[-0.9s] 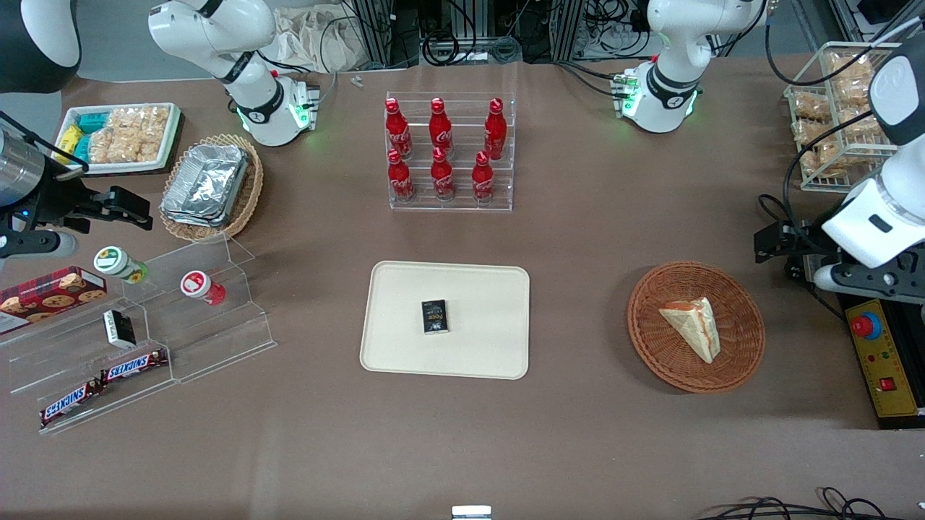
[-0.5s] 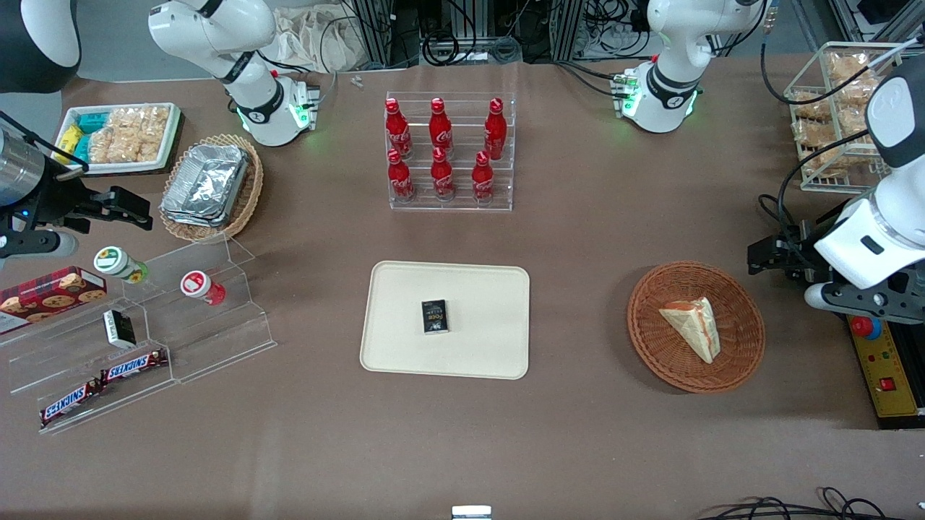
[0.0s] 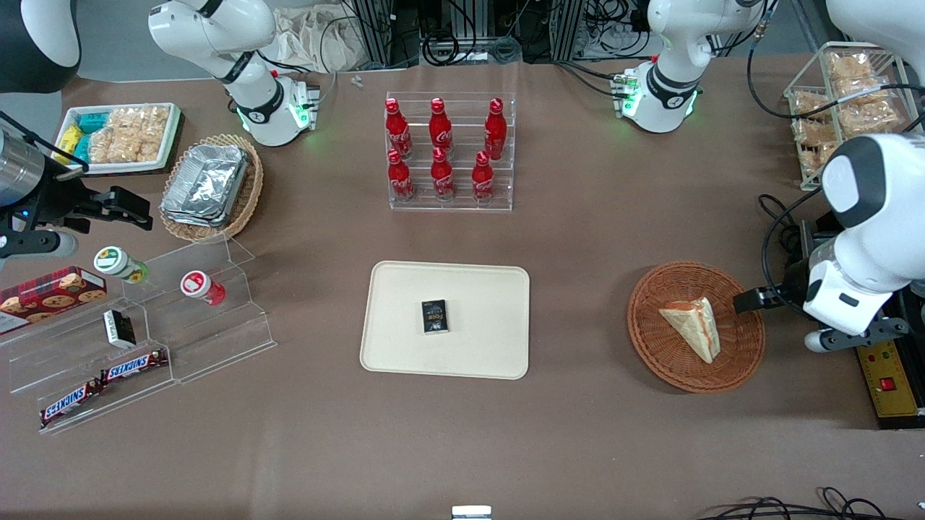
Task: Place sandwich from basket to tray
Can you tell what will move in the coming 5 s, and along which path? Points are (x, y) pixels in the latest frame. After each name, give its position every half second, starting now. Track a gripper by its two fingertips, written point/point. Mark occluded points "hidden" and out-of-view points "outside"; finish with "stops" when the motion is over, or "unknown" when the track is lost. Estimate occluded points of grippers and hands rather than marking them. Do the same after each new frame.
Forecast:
wrapped triangular sandwich: (694, 326) (694, 326) (694, 326) (694, 326) (694, 327) (691, 332) (655, 318) (525, 326) (504, 325) stops
gripper: (740, 316)/(786, 307) (720, 334)/(749, 308) (703, 336)/(729, 310) (691, 332)/(717, 306) (677, 329)/(692, 314) (685, 328)/(692, 322) (641, 303)/(651, 299) (512, 307)/(522, 307) (497, 312)/(506, 312) (487, 318)/(523, 318) (577, 313)/(627, 307)

